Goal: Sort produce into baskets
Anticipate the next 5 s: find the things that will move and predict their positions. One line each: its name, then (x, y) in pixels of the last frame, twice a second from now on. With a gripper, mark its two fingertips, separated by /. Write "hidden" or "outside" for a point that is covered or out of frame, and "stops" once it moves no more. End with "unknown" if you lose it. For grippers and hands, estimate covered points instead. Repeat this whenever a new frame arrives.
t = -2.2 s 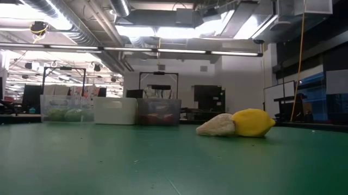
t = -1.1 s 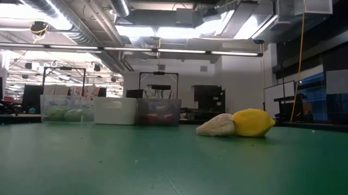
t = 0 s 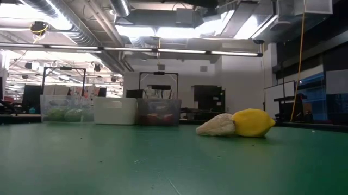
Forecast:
yellow lemon: (253, 123) (253, 123) (253, 123) (255, 123) (257, 123) (261, 102) (264, 81) hidden hidden hidden hidden
robot's left gripper: (217, 6)/outside (231, 29)/(249, 11) (247, 98)/(258, 106) (246, 119)/(252, 123) (247, 131)/(252, 137) (250, 129)/(255, 132) (258, 66)/(266, 58) outside outside outside outside

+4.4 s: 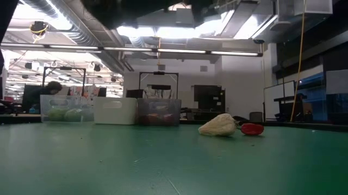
robot's left gripper: outside outside outside outside outside outside outside outside outside outside (170, 30)/(163, 12)

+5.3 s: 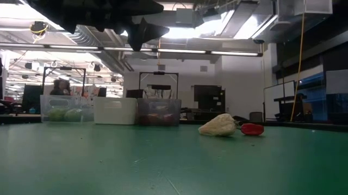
robot's left gripper: (169, 31)/(163, 10) (170, 30)/(163, 10) (170, 31)/(164, 10) (170, 30)/(164, 11) (171, 28)/(166, 8) (157, 8)/outside (169, 22)/(163, 1) (213, 75)/(211, 66) (223, 102)/(221, 95) (225, 114)/(223, 110) (231, 134)/(230, 133)
robot's right gripper: outside outside outside outside outside (332, 13)/(304, 26) (290, 1)/(275, 11) outside outside stops

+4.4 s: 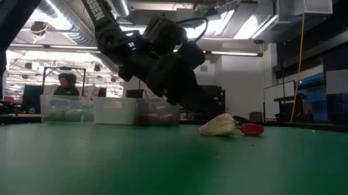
small green cucumber: hidden hidden hidden (207, 96) (171, 57) hidden hidden hidden hidden hidden hidden
robot's left gripper: (224, 115)/(221, 110) (230, 134)/(229, 133) (230, 135)/(229, 134) (226, 101)/(226, 96) (135, 31)/(123, 11) outside outside outside outside (160, 28)/(159, 19) (211, 66)/(211, 63)

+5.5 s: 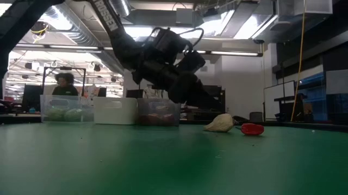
off-white garlic bulb: (220, 123) (220, 123) (218, 119) (214, 108) (124, 67) hidden hidden hidden hidden hidden hidden
robot's left gripper: (222, 107)/(222, 108) (222, 124)/(221, 125) (222, 124)/(221, 125) (222, 114)/(222, 112) (145, 82)/(136, 71) outside outside outside outside (96, 36)/(88, 23) (206, 49)/(212, 45)

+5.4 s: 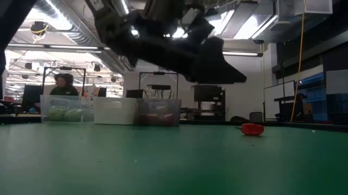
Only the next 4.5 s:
small red pepper: (252, 129) (252, 129) (252, 129) (252, 129) (239, 115) (217, 92) (191, 75) (164, 92) (152, 119) (152, 119)
robot's left gripper: (234, 80)/(244, 79) (256, 112)/(267, 115) (248, 131)/(257, 133) (250, 136)/(258, 138) (252, 135)/(256, 136) (245, 98)/(249, 97) (197, 79)/(200, 78) (167, 95)/(170, 95) (164, 97)/(171, 97) (169, 68)/(177, 63)

